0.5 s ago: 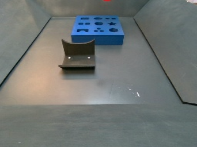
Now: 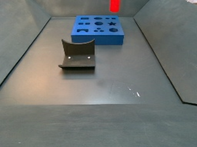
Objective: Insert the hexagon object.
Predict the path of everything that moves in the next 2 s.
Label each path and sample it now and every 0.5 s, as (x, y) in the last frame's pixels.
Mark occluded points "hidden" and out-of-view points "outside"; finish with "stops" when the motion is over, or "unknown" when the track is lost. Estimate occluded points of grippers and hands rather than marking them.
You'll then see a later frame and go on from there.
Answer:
red hexagonal peg: (115, 6) (122, 10) (118, 12) (117, 14) (116, 15)

